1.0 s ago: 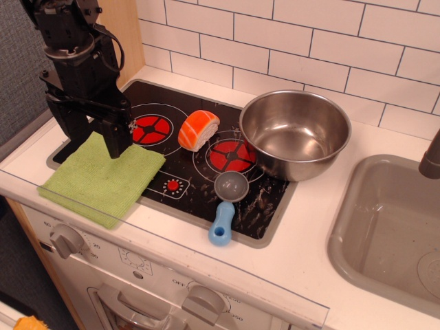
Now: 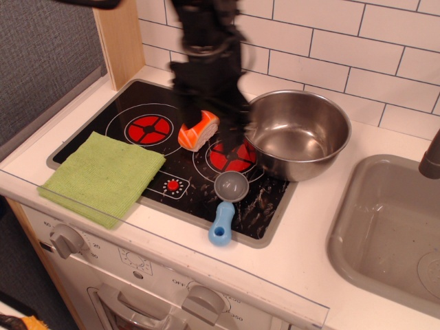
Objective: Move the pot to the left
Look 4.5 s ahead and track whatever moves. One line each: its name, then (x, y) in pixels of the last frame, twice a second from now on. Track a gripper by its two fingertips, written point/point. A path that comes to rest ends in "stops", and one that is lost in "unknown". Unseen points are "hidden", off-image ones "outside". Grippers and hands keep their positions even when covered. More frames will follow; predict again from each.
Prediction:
steel pot: (295, 135) (295, 135) (295, 135) (289, 133) (283, 131) (234, 73) (143, 60) (110, 73) (118, 92) (117, 101)
black robot gripper: (190, 126)/(230, 148) (282, 136)/(319, 168) (300, 157)/(333, 188) (304, 155)/(326, 174) (308, 152)/(319, 160) (267, 89)/(272, 92) (180, 76)/(185, 79) (145, 89)/(150, 92) (150, 109)/(155, 112) (139, 110)/(157, 120)

